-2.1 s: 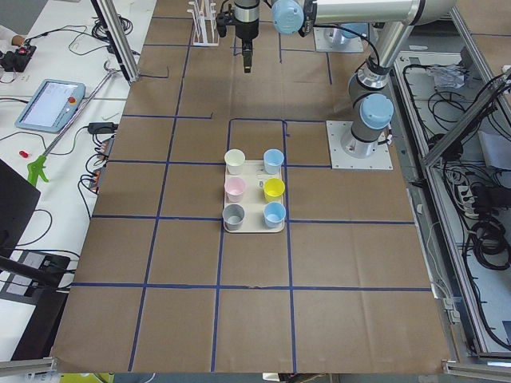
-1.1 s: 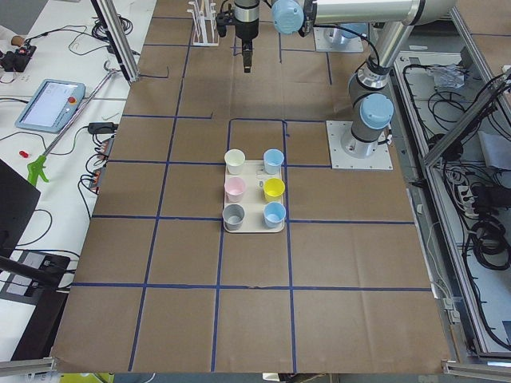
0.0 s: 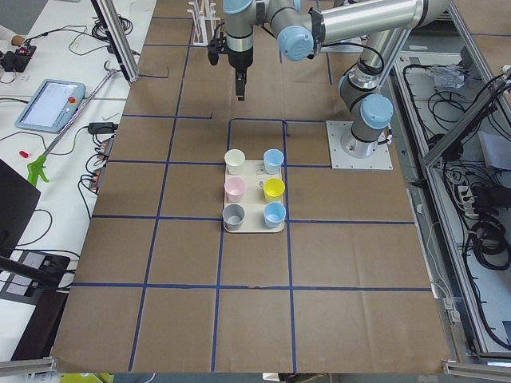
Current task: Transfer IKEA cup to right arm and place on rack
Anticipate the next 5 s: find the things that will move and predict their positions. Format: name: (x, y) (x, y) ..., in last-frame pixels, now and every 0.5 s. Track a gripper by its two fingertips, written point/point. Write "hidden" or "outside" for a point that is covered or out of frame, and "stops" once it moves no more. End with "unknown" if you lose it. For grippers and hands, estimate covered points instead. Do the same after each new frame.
cream white cup: (235, 161) (235, 161) (235, 161) (235, 161) (235, 161) (235, 162) (236, 163) (232, 160) (220, 150) (210, 131) (205, 91)
robot's left gripper: (242, 97)/(243, 79) (240, 128)/(242, 108) (234, 139)/(235, 119) (233, 151)/(234, 132) (234, 158)/(234, 140) (238, 160)/(238, 142) (239, 161)/(239, 148) (236, 155)/(236, 154) (223, 147)/(223, 146) (209, 120)/(209, 120) (203, 83)/(203, 83)
robot's right gripper: outside outside outside (229, 4)/outside (223, 5)/(227, 9) (224, 5)/(232, 16) (227, 5)/(235, 18) (229, 7)/(235, 22) stops

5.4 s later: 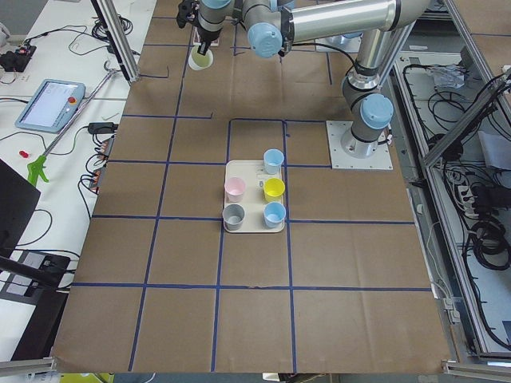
cream white cup: (200, 58) (206, 41) (211, 31) (214, 29) (217, 29) (221, 28) stops
robot's left gripper: (205, 47)/(206, 46) (214, 29)/(214, 28) (221, 27)/(222, 27) (229, 29)/(230, 28) (231, 27)/(231, 27) stops
robot's right gripper: (228, 7)/(234, 24) (228, 6)/(235, 24) (229, 8)/(237, 26) (231, 8)/(240, 28) (227, 7)/(236, 27) (223, 12)/(232, 32) (218, 14)/(227, 33) (216, 16)/(226, 36) (215, 16)/(224, 35) (214, 19)/(224, 38) (213, 20)/(222, 37)

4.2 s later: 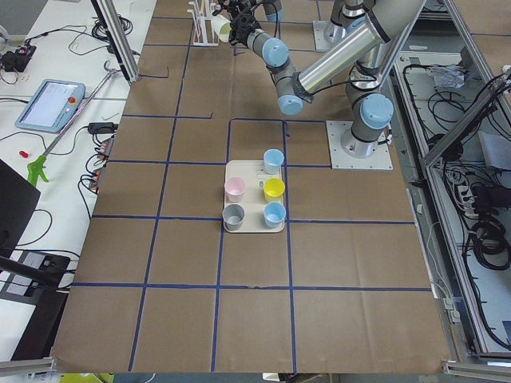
cream white cup: (222, 28) (222, 28) (222, 27) (222, 27) (222, 27) (222, 26) (214, 21) (200, 12) (186, 3) stops
robot's left gripper: (232, 24)/(233, 24) (232, 24)/(233, 23) (232, 24)/(233, 23) (232, 24)/(233, 23) (230, 24)/(232, 22) (223, 33)/(237, 17) (215, 48)/(229, 29) (203, 54)/(214, 32) (183, 59)/(188, 35) (193, 59)/(192, 36) (222, 67)/(221, 49)
robot's right gripper: (214, 17)/(224, 36) (214, 20)/(223, 38) (213, 19)/(221, 36) (212, 21)/(219, 35) (213, 21)/(220, 35) (212, 21)/(219, 35) (201, 12)/(207, 26) outside/(188, 8) outside outside outside

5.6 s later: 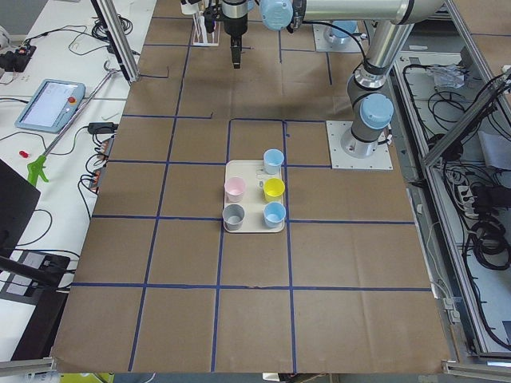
cream white cup: (189, 6) (190, 11) (192, 15) stops
robot's left gripper: (237, 68)/(237, 51) (238, 70)/(239, 54) (239, 70)/(239, 54) (247, 88)/(249, 71) (262, 122)/(264, 103) (266, 137)/(268, 118) (268, 151)/(269, 133) (269, 161)/(270, 143) (273, 159)/(273, 146) (276, 156)/(276, 155) (273, 150)/(273, 149)
robot's right gripper: (182, 2)/outside (184, 5)/outside (185, 5)/outside (184, 3)/outside (183, 1)/outside outside outside outside/(211, 5) outside/(216, 12) outside/(218, 16) outside/(218, 16)

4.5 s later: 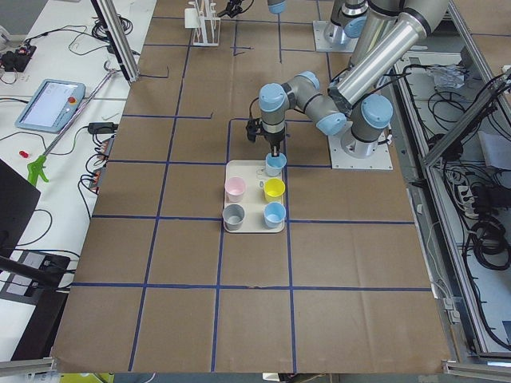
light blue cup: (275, 164) (272, 158) (253, 130) (227, 91) (214, 63) (207, 40) (207, 31) (214, 29) (220, 28) stops
robot's left gripper: (276, 156)/(276, 155) (273, 150)/(273, 149) (256, 121)/(256, 120) (227, 79)/(227, 78) (212, 39)/(213, 38) (213, 26)/(214, 25) (222, 28)/(223, 28) (228, 30)/(228, 30) (231, 25)/(231, 25) stops
robot's right gripper: outside/(218, 16) outside/(218, 16) outside/(218, 16) (219, 1)/(227, 21) (230, 2)/(238, 21) (230, 3)/(238, 22) (230, 2)/(238, 22) (229, 2)/(237, 21) (226, 9)/(235, 28) (224, 14)/(232, 33) (220, 16)/(229, 34)

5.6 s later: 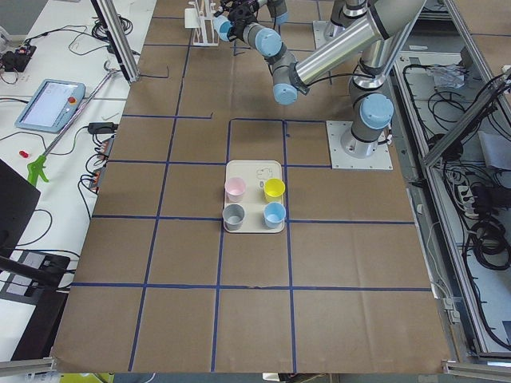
light blue cup: (224, 28) (224, 28) (224, 27) (224, 27) (220, 21) (214, 12) (207, 4) hidden hidden hidden hidden
robot's left gripper: (233, 24)/(233, 24) (233, 24)/(233, 23) (233, 24)/(233, 23) (228, 28)/(238, 18) (218, 41)/(231, 22) (205, 63)/(213, 42) (197, 71)/(199, 48) (211, 65)/(209, 46) (229, 63)/(227, 46) (232, 63)/(234, 46) (234, 66)/(235, 49)
robot's right gripper: (216, 17)/(225, 36) (216, 19)/(224, 35) (216, 21)/(222, 34) (216, 20)/(222, 34) (214, 16)/(220, 30) (205, 4)/(211, 18) outside/(202, 0) outside outside outside outside

